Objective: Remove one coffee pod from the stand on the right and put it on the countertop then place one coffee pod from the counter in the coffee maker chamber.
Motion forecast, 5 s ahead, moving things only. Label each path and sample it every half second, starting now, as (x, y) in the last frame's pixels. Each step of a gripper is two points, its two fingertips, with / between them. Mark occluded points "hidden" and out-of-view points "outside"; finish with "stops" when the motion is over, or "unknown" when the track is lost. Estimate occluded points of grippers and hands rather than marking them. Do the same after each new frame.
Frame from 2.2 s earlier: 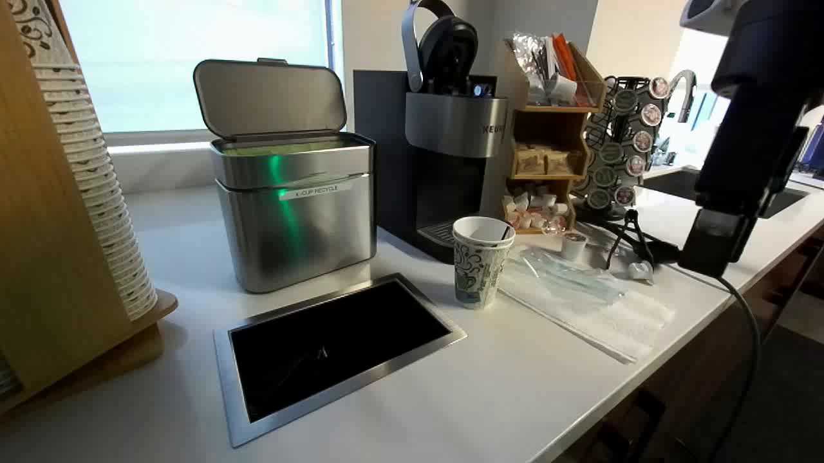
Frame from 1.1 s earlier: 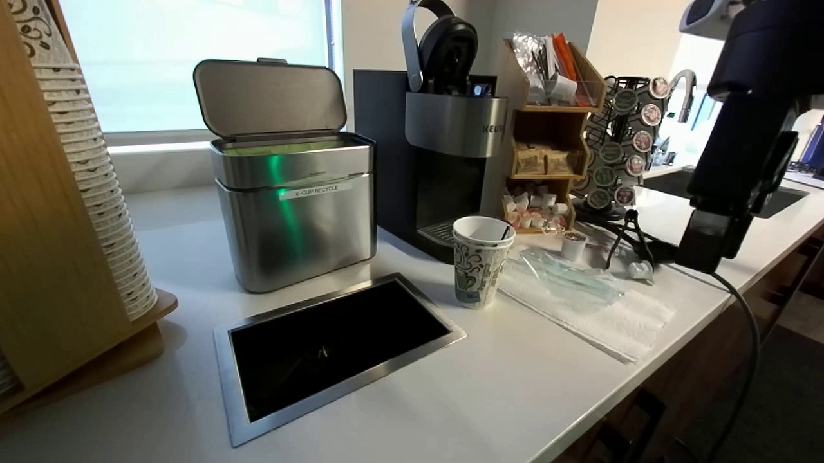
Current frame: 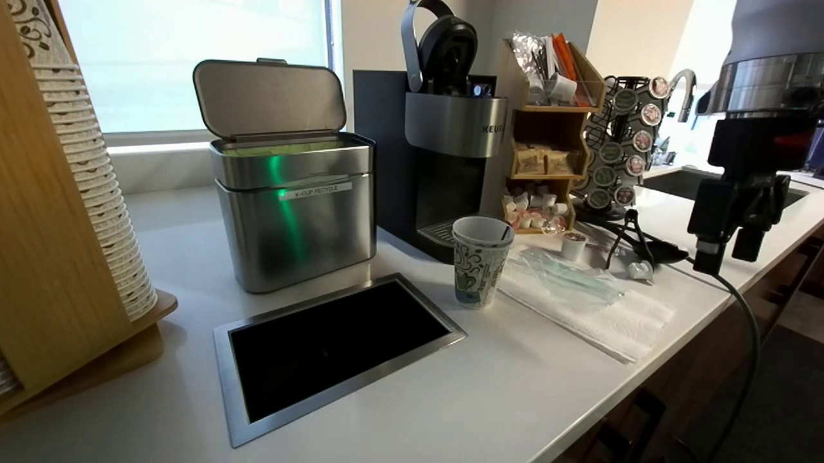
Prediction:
gripper: (741, 261)/(707, 274) (704, 217)/(697, 233) (685, 208)/(680, 224) (619, 163)/(615, 183) (620, 148)/(599, 161) (684, 147)/(651, 151) (709, 129)/(669, 125) (750, 71)/(706, 63) (740, 63)/(697, 57) (693, 64)/(653, 60) (679, 81)/(641, 77)

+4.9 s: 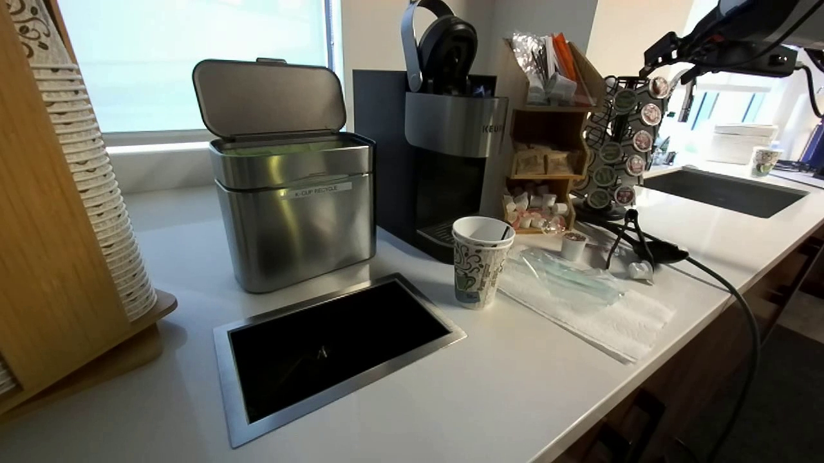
gripper: (680, 81)/(641, 77) (673, 80)/(635, 77) (670, 76)/(634, 75) (680, 86)/(643, 85) (679, 87)/(642, 86) (666, 86)/(639, 85) (670, 90)/(639, 89) (671, 88)/(641, 87) (664, 88)/(644, 87) (667, 88)/(646, 87) (675, 88)/(654, 86)

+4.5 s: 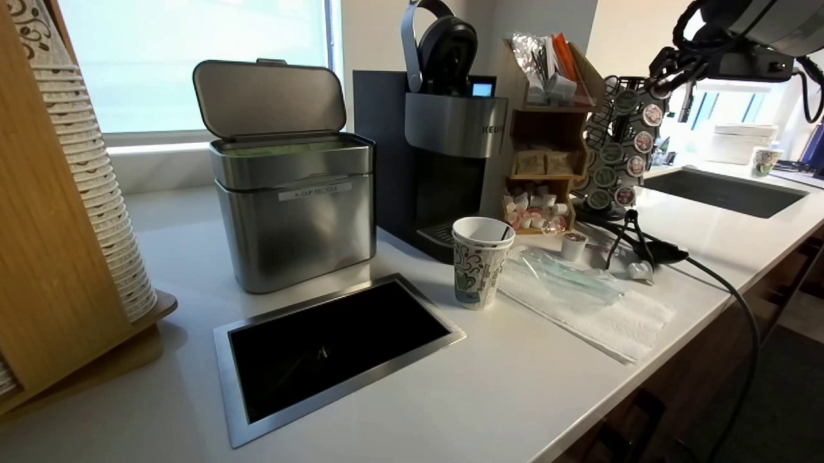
white coffee pod with red lid: (658, 89) (668, 80) (677, 71) (686, 64) (689, 78) (674, 123) (666, 161) (657, 198) (676, 215) (678, 236) (667, 261)
gripper: (667, 88)/(646, 87) (675, 88)/(654, 87) (680, 87)/(659, 83) (703, 62)/(682, 55) (704, 78)/(687, 69) (687, 128)/(674, 119) (680, 132)/(668, 124) (658, 188)/(653, 188) (689, 210)/(683, 216) (678, 222)/(673, 229) (671, 249)/(663, 258)

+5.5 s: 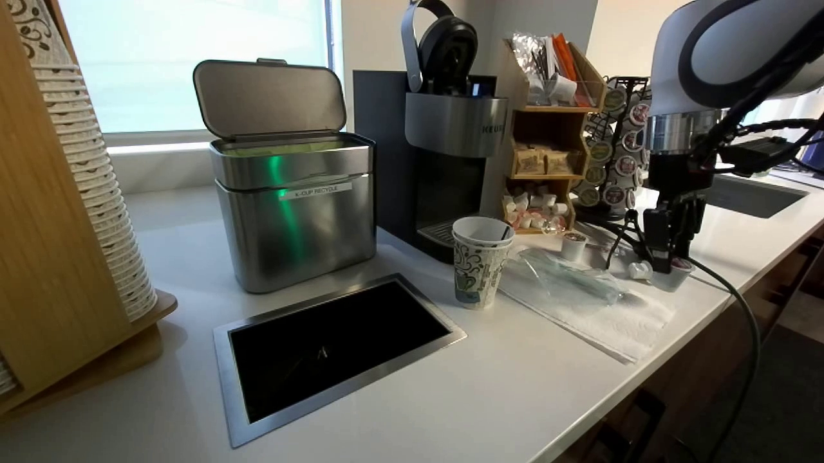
gripper: (677, 263)/(663, 272) (681, 272)/(664, 282) (681, 269)/(660, 281) (679, 252)/(647, 267) (641, 216)/(608, 221) (629, 214)/(591, 216) (612, 217)/(573, 218) (607, 214)/(569, 216) (596, 220)/(560, 223) (596, 234)/(561, 239) (598, 235)/(561, 239)

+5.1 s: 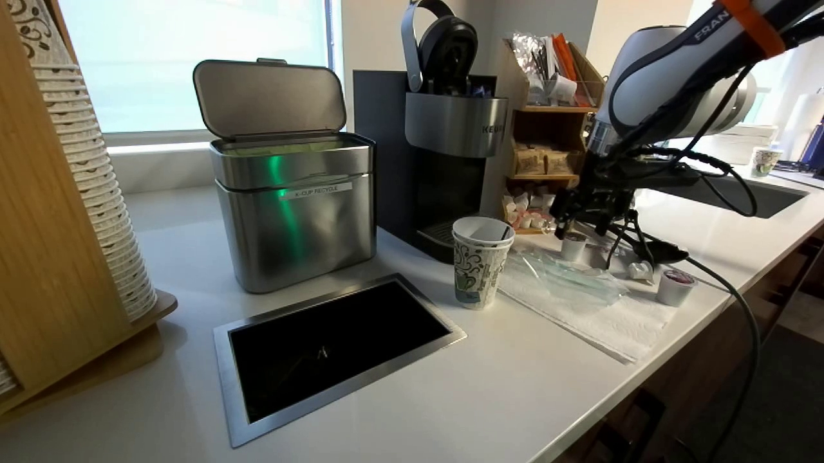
white coffee pod with brown lid: (573, 246) (573, 246) (569, 246) (600, 218) (635, 149) (657, 78) (631, 50) (563, 9) (546, 15) (500, 33) (494, 68)
gripper: (597, 235)/(560, 239) (585, 238)/(556, 241) (578, 238)/(557, 240) (606, 215)/(587, 217) (640, 144)/(629, 144) (663, 71)/(656, 69) (637, 34)/(630, 31) (564, 1)/outside (551, 8)/(542, 2) (511, 27)/(491, 19) (504, 61)/(481, 59)

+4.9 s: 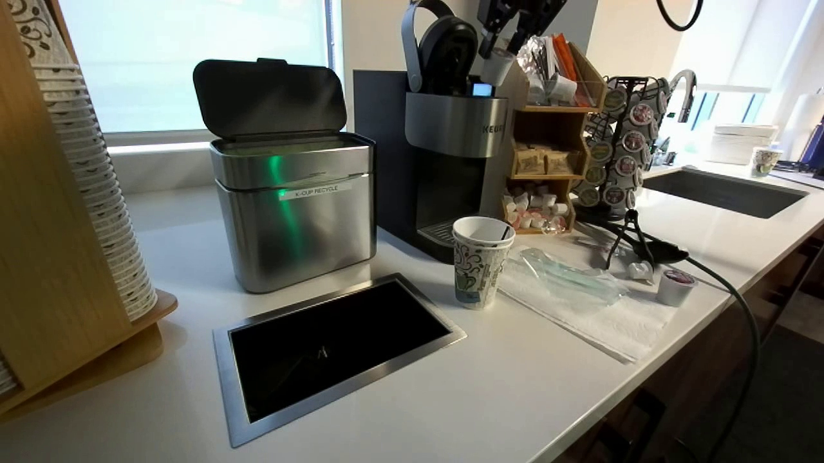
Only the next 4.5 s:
white coffee pod with brown lid: (496, 67) (481, 73) (478, 75) (470, 77) (471, 83) (476, 87) stops
gripper: (507, 58)/(484, 56) (490, 64)/(468, 63) (489, 66)/(466, 66) (479, 66)/(456, 65) (482, 66)/(449, 66) (499, 47)/(457, 48) (515, 58)/(474, 62) (496, 54)/(466, 60) (489, 77)/(477, 88) (500, 77)/(492, 87)

